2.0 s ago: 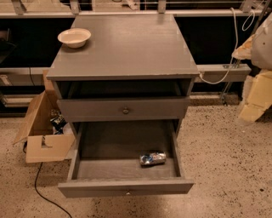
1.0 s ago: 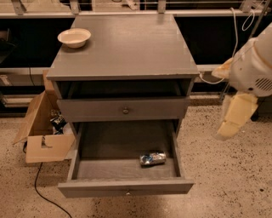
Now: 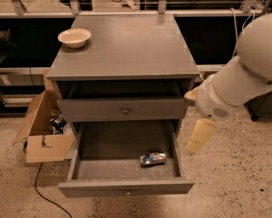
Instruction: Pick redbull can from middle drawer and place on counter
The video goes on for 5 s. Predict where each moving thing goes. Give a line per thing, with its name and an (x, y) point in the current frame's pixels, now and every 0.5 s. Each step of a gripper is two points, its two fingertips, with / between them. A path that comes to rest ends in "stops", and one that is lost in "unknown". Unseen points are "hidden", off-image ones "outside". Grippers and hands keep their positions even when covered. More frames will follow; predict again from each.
robot gripper with yellow fingers: (188, 153)/(184, 96) (164, 163)/(161, 110) (152, 168)/(150, 117) (155, 165)/(153, 118) (157, 162)/(156, 120) (155, 164)/(154, 126) (153, 166)/(151, 128) (149, 168)/(146, 133) (149, 170)/(147, 137) (152, 170)/(150, 142) (153, 166)/(151, 152)

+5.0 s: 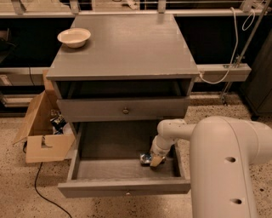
silver and blue redbull can: (153, 159) (155, 154) (160, 145) (157, 140) (154, 135) (150, 123) (145, 98) (144, 91) (141, 70) (138, 44) (139, 32)
robot gripper with yellow fingers: (153, 166)/(151, 152) (156, 162)/(154, 148) (162, 153)/(159, 138) (158, 148)/(156, 132) (155, 143)/(152, 127) (152, 131)/(148, 114) (149, 107)/(142, 88) (147, 101)/(141, 81) (143, 81)/(137, 58) (139, 56)/(135, 33) (136, 43)/(137, 24)

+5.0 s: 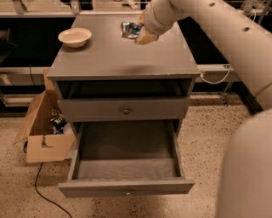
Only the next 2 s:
silver and blue redbull can: (139, 32) (136, 37) (137, 37) (137, 39) (135, 44)
robot gripper with yellow fingers: (136, 43)/(137, 24) (133, 47)/(136, 29) (133, 47)/(136, 30) (134, 48)/(137, 29) (134, 52)/(137, 29)

